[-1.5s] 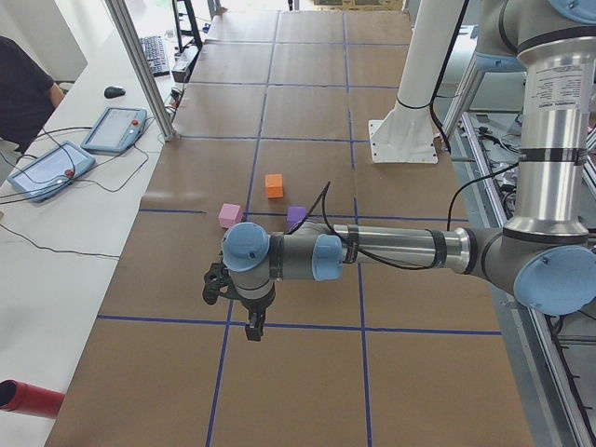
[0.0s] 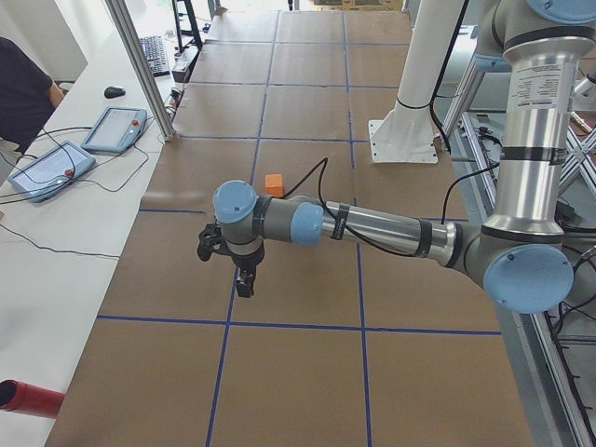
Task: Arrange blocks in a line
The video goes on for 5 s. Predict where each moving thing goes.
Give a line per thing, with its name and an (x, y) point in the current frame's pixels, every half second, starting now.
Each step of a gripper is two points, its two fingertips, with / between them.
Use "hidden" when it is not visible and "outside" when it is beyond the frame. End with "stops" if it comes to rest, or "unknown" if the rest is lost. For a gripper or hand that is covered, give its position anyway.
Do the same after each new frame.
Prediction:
orange block: (274, 185) (274, 185) (274, 185) (274, 185) (274, 185) (274, 185) (274, 185) (274, 185) (273, 184) (267, 181) (254, 183)
black two-finger gripper: (244, 296)/(247, 285) (252, 259)/(255, 249) (260, 222)/(263, 213) (269, 185)/(270, 178) (269, 187)/(270, 179) (269, 190)/(270, 183) (271, 193)/(272, 185) (273, 195)/(274, 186) (273, 192)/(274, 184) (268, 190)/(268, 181) (254, 191)/(255, 183)

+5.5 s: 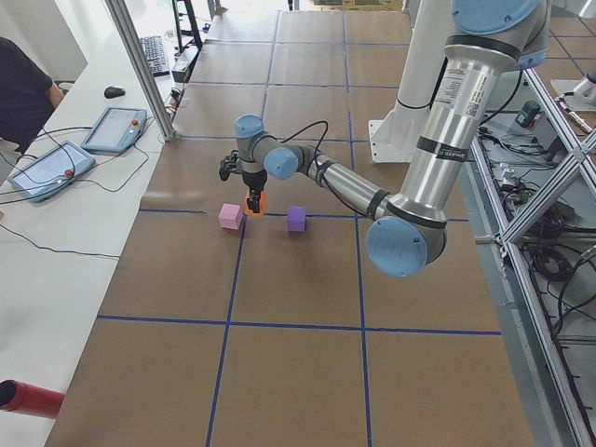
orange block: (255, 203) (257, 210) (258, 213) (260, 215) stops
black two-finger gripper: (254, 211)/(255, 203) (255, 219)/(257, 210) (256, 222)/(258, 214) (257, 223)/(259, 215) (258, 224)/(260, 216) (259, 226)/(261, 217) (259, 228)/(261, 218) (251, 237)/(253, 227) (241, 248)/(245, 238) (231, 259)/(236, 249) (234, 285)/(238, 274)

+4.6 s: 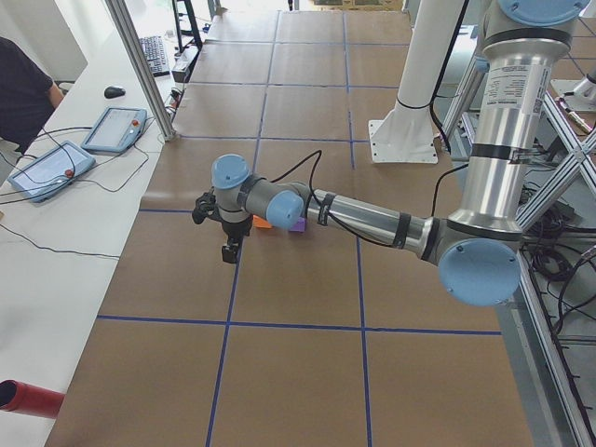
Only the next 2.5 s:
black two-finger gripper: (229, 262)/(234, 251) (235, 291)/(239, 280) (242, 321)/(245, 309) (247, 344)/(250, 332) (249, 341)/(252, 329) (250, 339)/(253, 327)

